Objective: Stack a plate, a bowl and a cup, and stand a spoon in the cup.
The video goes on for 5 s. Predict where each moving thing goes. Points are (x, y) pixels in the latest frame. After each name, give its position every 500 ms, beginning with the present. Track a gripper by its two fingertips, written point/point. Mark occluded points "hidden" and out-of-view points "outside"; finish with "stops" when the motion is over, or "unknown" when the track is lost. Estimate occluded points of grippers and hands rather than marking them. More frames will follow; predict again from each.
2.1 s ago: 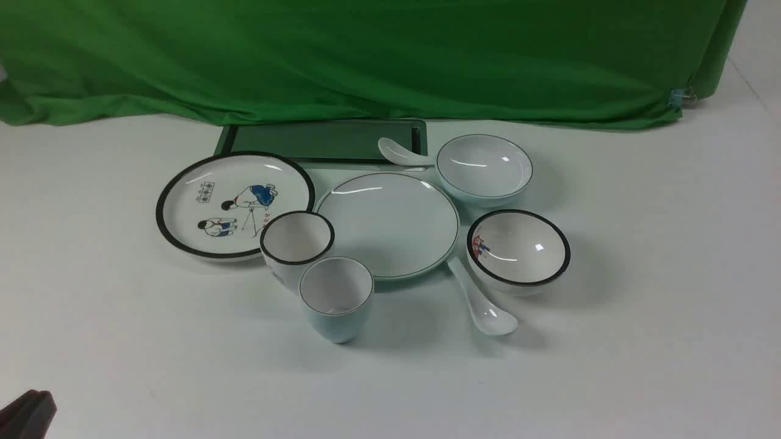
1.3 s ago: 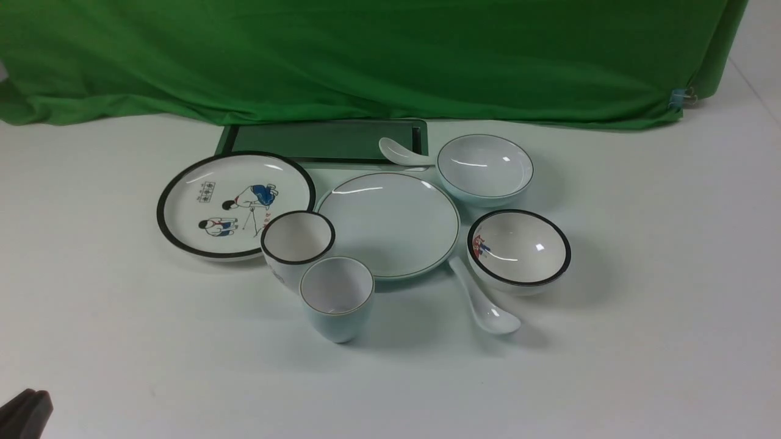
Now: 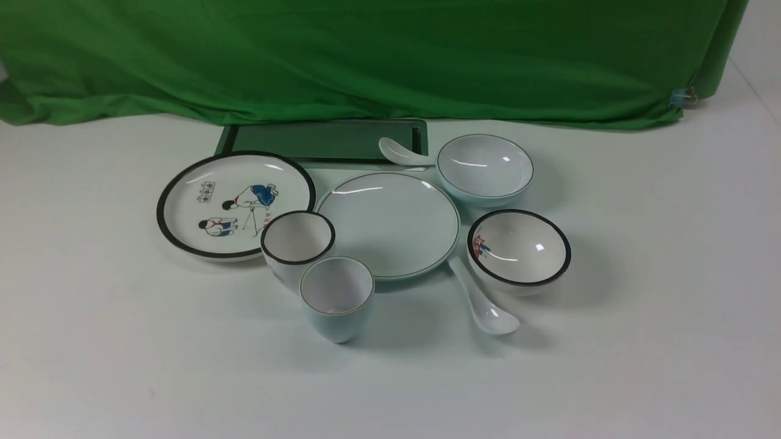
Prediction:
pale blue bowl: (484, 169) (484, 169) (484, 169) (484, 169) (477, 132) (442, 161) (407, 190) (389, 204) stops
pale blue cup: (336, 299) (336, 299) (336, 299) (336, 299) (336, 299) (348, 293) (360, 287) (371, 276) (381, 230) (389, 194) (389, 193)
robot's left gripper: outside (114, 172)/(114, 172) (284, 321)/(292, 322) (267, 277)/(312, 284) (278, 297)/(307, 302) (294, 305)/(321, 306) (316, 258)/(354, 260) (339, 276)/(343, 277) (364, 154)/(366, 154) (362, 167)/(372, 171) (301, 76)/(338, 88)
robot's right gripper: outside (760, 225)/(762, 224) (576, 149)/(597, 142) (512, 162)/(534, 157) (514, 117)/(519, 116) (420, 169)/(425, 167) (423, 177)/(434, 174) (437, 150)/(456, 143) (510, 67)/(533, 55) (516, 222)/(536, 209) (432, 310)/(467, 282)

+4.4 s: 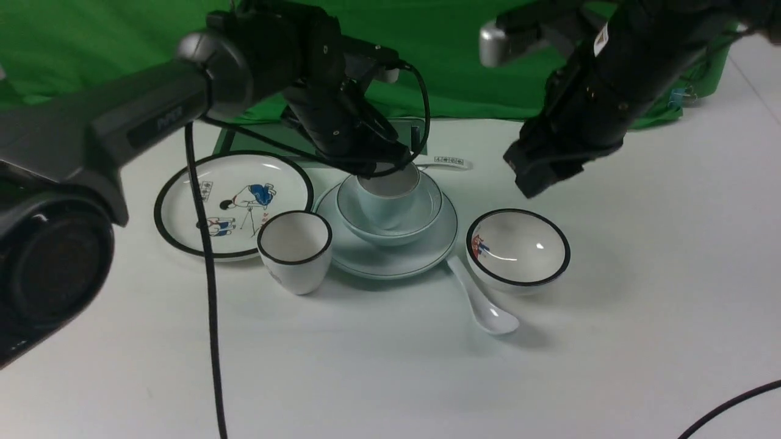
plain white spoon: (483, 301) (484, 302) (485, 303) (486, 304) (449, 219) (382, 120) (384, 142) (385, 150) stops
black-rimmed white bowl: (519, 250) (526, 246) (534, 241) (542, 237) stops
robot's left gripper: (365, 169)/(370, 171) (325, 111)/(360, 125) outside (126, 131)/(155, 141) (76, 307)/(77, 308) (116, 299)/(116, 299) (105, 294)/(105, 294) outside (0, 292)/(1, 293) stops
robot's right gripper: (522, 187)/(543, 174) (443, 305)/(473, 279) (444, 305)/(479, 282) (454, 293)/(467, 286) (392, 155)/(405, 147) (368, 109)/(382, 102) (365, 127)/(389, 111) outside (714, 208)/(716, 207) (698, 376)/(701, 373) (738, 385)/(741, 383)

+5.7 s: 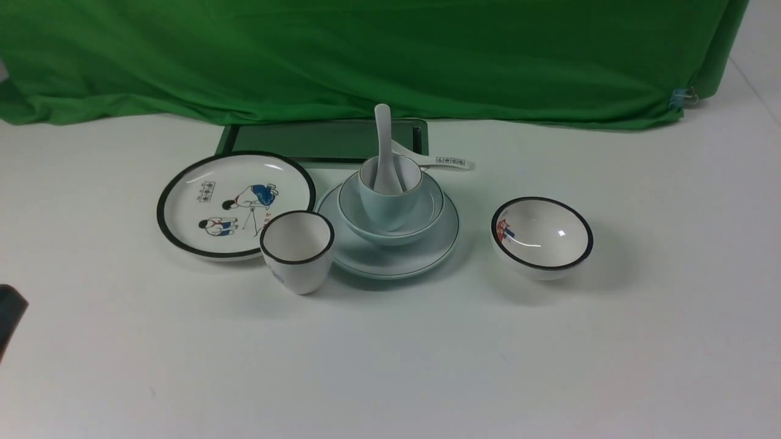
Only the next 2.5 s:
robot's left gripper: outside/(1, 292) (0, 292)/(1, 292) outside (35, 405)/(36, 405) stops

